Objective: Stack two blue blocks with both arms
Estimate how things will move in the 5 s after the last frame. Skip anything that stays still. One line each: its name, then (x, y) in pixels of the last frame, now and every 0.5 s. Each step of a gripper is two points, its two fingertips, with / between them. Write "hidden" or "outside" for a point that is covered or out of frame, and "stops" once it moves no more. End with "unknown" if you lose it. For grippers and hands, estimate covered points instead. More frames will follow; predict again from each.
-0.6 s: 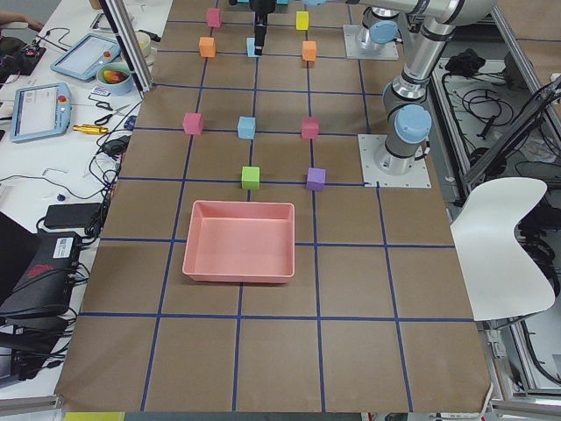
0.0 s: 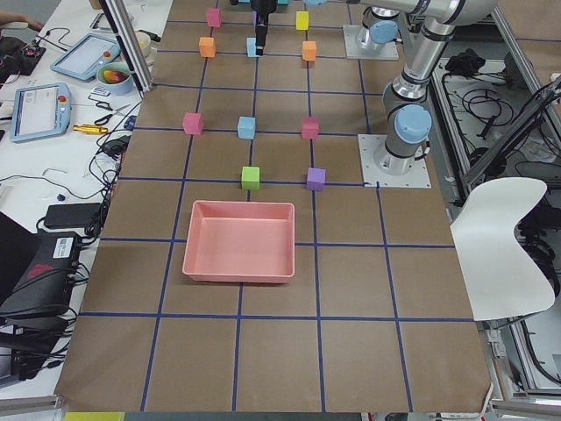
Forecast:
light blue block: (246, 128) (246, 128) (246, 128) (246, 128) (246, 128) (243, 124) (239, 111) (243, 92) (250, 79) (254, 72) (255, 71)
light blue block: (253, 47) (253, 47) (253, 47) hidden hidden hidden hidden (255, 86) stops
left gripper: (259, 55)/(260, 48) (252, 78)/(252, 70) (244, 101)/(244, 92) (244, 115)/(244, 107) (247, 128)/(246, 119) (244, 128)/(243, 120) (240, 115)/(239, 107) (244, 97)/(244, 89) (253, 84)/(252, 76) (257, 77)/(256, 69) (255, 74)/(255, 66)
right gripper: outside outside (252, 47)/(252, 40) (251, 52)/(251, 45) (250, 58)/(250, 51) (251, 72)/(251, 64) (255, 84)/(255, 76) (255, 73)/(255, 65) (254, 49)/(254, 42) (253, 32)/(253, 25) outside

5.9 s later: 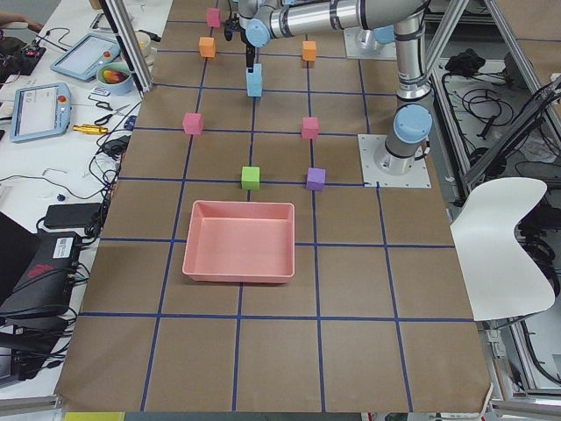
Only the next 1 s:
left gripper: (250, 72)/(251, 64) (248, 64)/(248, 56) (246, 58)/(246, 51)

